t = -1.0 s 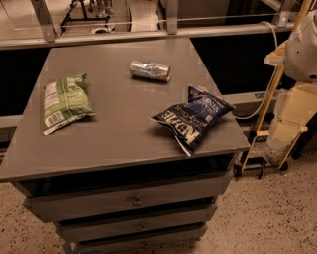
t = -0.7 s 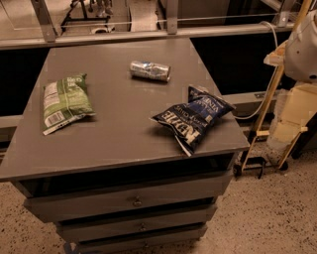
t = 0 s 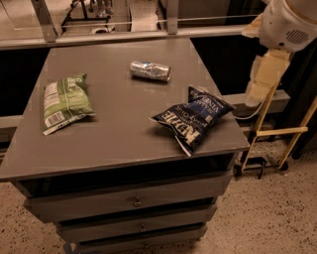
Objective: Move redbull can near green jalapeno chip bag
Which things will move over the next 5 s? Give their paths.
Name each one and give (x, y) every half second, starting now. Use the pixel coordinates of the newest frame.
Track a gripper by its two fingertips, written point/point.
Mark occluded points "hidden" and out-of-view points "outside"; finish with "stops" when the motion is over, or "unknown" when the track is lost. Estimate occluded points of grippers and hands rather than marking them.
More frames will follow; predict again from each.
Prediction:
silver and blue Red Bull can: (150, 71) (150, 71) (150, 71) (150, 71) (150, 71) (150, 71) (150, 71) (143, 76) (140, 75) (141, 74) (140, 59)
robot gripper with yellow fingers: (251, 105)/(243, 34) (231, 91)/(225, 28) (211, 78)/(208, 22) (192, 71)/(192, 22) (176, 78)/(179, 33) (160, 85)/(166, 45) (151, 94)/(157, 63) (149, 93)/(154, 71) (151, 87)/(154, 73) (152, 86)/(154, 72) (153, 74)/(156, 59)

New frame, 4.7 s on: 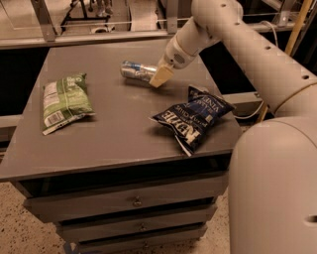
silver and blue Red Bull can: (141, 72) (140, 52) (129, 50) (114, 59) (103, 75) (103, 77) (105, 84) (106, 91) (111, 93) (119, 95) (122, 99)
robot gripper with yellow fingers: (152, 85)/(155, 71) (153, 68)/(156, 52) (143, 66)/(146, 49) (130, 73)/(133, 56) (121, 88)/(124, 70) (122, 90)/(125, 73) (122, 97)/(125, 79) (123, 104)/(126, 86) (127, 106)/(130, 88) (133, 108)/(136, 89) (135, 111)/(138, 88)

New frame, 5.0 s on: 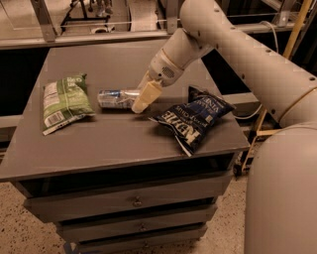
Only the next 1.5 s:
robot gripper with yellow fingers: (135, 111)/(138, 88) (141, 111)/(141, 77) (150, 104)/(148, 63) (156, 96)/(154, 53)

